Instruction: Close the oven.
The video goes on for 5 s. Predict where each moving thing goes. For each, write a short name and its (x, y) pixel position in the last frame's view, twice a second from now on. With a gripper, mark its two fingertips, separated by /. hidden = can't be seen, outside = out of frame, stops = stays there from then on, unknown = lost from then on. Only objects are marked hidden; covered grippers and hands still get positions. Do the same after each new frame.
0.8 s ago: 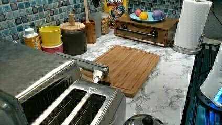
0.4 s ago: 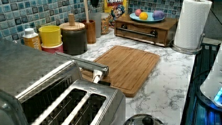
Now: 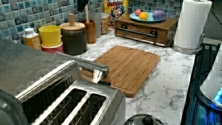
toaster oven door: (73, 74) (73, 74) (73, 74) (73, 74) (73, 74) (73, 74) (73, 74) (72, 73) (69, 70) (65, 68) (59, 65)
black robot gripper: (80, 12)/(78, 11) (88, 35)/(86, 33) (99, 65)/(97, 63) (94, 64)/(92, 62) (89, 63)/(87, 61) (85, 63)/(83, 61) (86, 64)/(84, 62) (86, 63)/(84, 61) (80, 57)/(78, 55) (73, 50)/(71, 49) (60, 43)/(58, 42)

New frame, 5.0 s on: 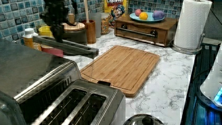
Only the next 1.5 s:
toaster oven door: (59, 65) (51, 66) stops
black robot gripper: (60, 43)/(58, 42) (45, 49)/(42, 47) (45, 44)/(42, 43) (47, 19)/(44, 18)

